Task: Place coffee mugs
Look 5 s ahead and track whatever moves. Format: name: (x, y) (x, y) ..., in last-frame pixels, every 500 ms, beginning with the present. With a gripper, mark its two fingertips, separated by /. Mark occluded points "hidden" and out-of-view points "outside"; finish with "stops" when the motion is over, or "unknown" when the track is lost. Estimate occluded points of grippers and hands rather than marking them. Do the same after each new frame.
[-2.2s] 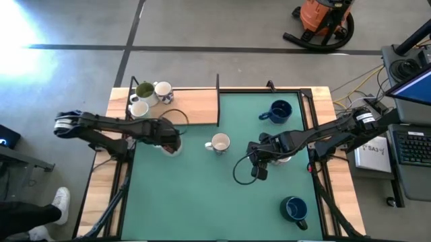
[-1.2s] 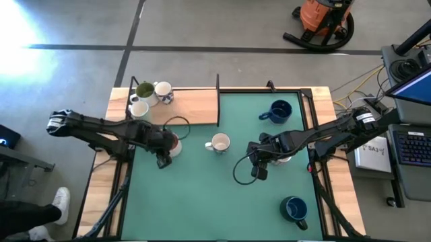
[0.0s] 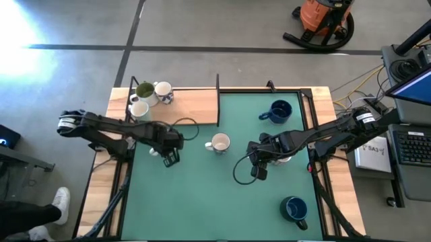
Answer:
white mug with pink interior: (167, 143) (165, 125) (164, 119) (163, 116) stops
robot's left gripper: (169, 150)/(169, 150) (169, 131)/(169, 131) (168, 123)/(169, 124) (167, 120)/(167, 120) (167, 119)/(168, 120) (169, 116)/(170, 118) (168, 114)/(169, 115) (170, 112)/(171, 114) (179, 112)/(180, 114) (202, 143)/(203, 145) (211, 170)/(211, 172)
robot's right gripper: (252, 162)/(253, 157) (251, 162)/(253, 157) (251, 162)/(253, 157) (251, 162)/(253, 157) (251, 162)/(253, 157) (251, 162)/(253, 157) (251, 162)/(253, 157) (251, 162)/(253, 157) (255, 162)/(257, 157) (264, 167)/(266, 163) (270, 184)/(272, 179)

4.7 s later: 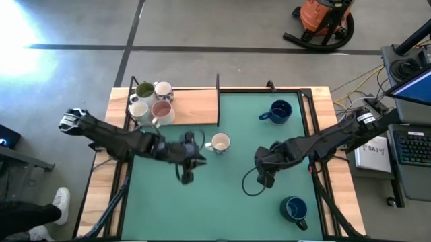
large dark mug with teal interior: (294, 210) (294, 210) (294, 210) (294, 210) (294, 210) (294, 210) (282, 212) (253, 194) (234, 184) (218, 176) (205, 164)
robot's left gripper: (207, 159)/(207, 162) (216, 174)/(216, 176) (221, 177)/(221, 180) (221, 177)/(221, 179) (221, 177)/(221, 179) (221, 177)/(221, 179) (218, 185)/(218, 188) (208, 183)/(209, 185) (201, 170)/(201, 172) (193, 161)/(193, 163) (185, 158)/(186, 160)
robot's right gripper: (263, 170)/(266, 166) (281, 193)/(282, 188) (294, 201)/(294, 195) (292, 198)/(292, 192) (293, 202)/(293, 196) (292, 199)/(291, 194) (282, 199)/(282, 199) (250, 181)/(250, 181) (231, 167)/(231, 167) (214, 162)/(214, 162) (202, 149)/(202, 149)

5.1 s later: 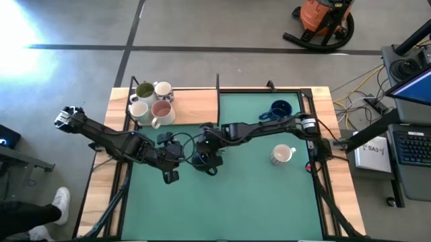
large dark mug with teal interior: (203, 161) (198, 153) (196, 146) (195, 145) (195, 144) stops
robot's left gripper: (185, 157)/(185, 159) (183, 156)/(183, 158) (182, 155)/(182, 157) (182, 155)/(182, 157) (181, 155)/(182, 157) (186, 154)/(187, 156) (195, 154)/(195, 157) (194, 145)/(195, 151) (193, 143)/(194, 148) (193, 144)/(194, 147) (194, 146)/(194, 146)
robot's right gripper: (201, 147)/(201, 147) (195, 140)/(195, 139) (196, 133)/(196, 132) (193, 132)/(192, 128) (205, 136)/(204, 131) (234, 140)/(235, 135) (260, 142)/(263, 139) (268, 146)/(270, 142) (272, 147)/(274, 144) stops

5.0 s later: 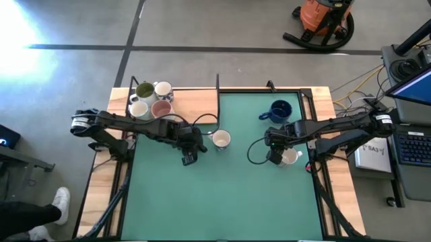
large dark mug with teal interior: (193, 141) (192, 125) (191, 107) (193, 106) (194, 105) (193, 104) (191, 106) (192, 106) (192, 105) stops
robot's left gripper: (194, 146)/(194, 146) (196, 134)/(196, 134) (194, 110)/(194, 110) (196, 105)/(196, 105) (197, 103)/(197, 104) (195, 104)/(195, 105) (189, 106)/(190, 109) (188, 105)/(187, 109) (189, 106)/(188, 109) (190, 109)/(190, 109) (195, 103)/(196, 103)

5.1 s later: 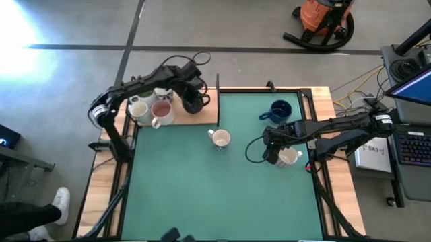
large dark mug with teal interior: (193, 102) (201, 100) (201, 102) (201, 102) (201, 102) (201, 99) (203, 96) (206, 94) (208, 93) stops
robot's left gripper: (196, 102)/(197, 103) (203, 98)/(203, 98) (203, 96)/(205, 98) (195, 100)/(195, 104) (197, 102)/(196, 106) (197, 105)/(197, 106) (201, 102)/(201, 103) (203, 101)/(203, 102) (206, 99)/(206, 100) (208, 96)/(208, 97) (208, 94)/(208, 96)

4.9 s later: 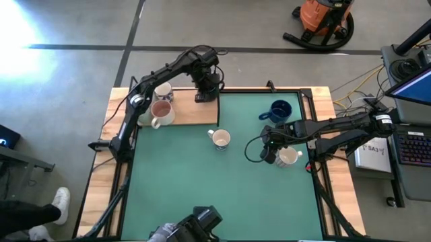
robot's left gripper: (208, 95)/(208, 96) (208, 94)/(208, 96) (199, 96)/(199, 98) (190, 119)/(190, 121) (204, 145)/(203, 148) (211, 166)/(209, 170) (212, 171)/(211, 174) (211, 169)/(211, 172) (211, 167)/(210, 170) (212, 158)/(212, 161) (209, 156)/(208, 159)
robot's right gripper: (263, 147)/(265, 143) (263, 147)/(265, 143) (263, 147)/(265, 143) (263, 147)/(265, 143) (263, 147)/(265, 143) (262, 147)/(264, 143) (258, 146)/(260, 142) (253, 147)/(255, 143) (245, 145)/(247, 141) (263, 131)/(266, 127) (275, 116)/(278, 113)

